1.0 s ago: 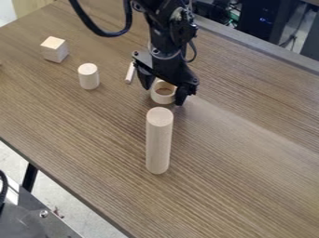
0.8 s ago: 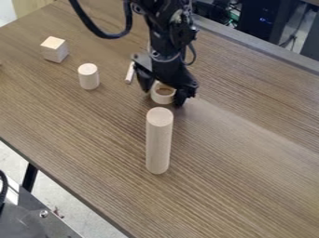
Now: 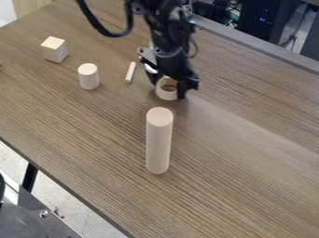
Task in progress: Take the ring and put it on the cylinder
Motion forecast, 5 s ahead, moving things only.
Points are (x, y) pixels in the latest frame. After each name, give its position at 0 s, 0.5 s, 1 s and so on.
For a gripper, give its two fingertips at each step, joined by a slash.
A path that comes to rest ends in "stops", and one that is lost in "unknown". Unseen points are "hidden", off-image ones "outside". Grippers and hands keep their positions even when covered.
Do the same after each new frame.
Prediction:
wooden ring: (168, 88) (140, 67) (119, 64) (115, 75) (111, 83) (127, 80) (140, 72) (147, 87) (153, 101) (162, 106) (165, 104)
black robot gripper: (156, 84)/(180, 98) (131, 62)/(155, 76) (119, 52)/(135, 76) (113, 58)/(129, 89) (110, 63)/(123, 99) (128, 60)/(139, 97) (141, 52)/(151, 87) (149, 68)/(157, 103) (157, 81)/(163, 119) (166, 86)/(173, 122) (169, 85)/(176, 120)

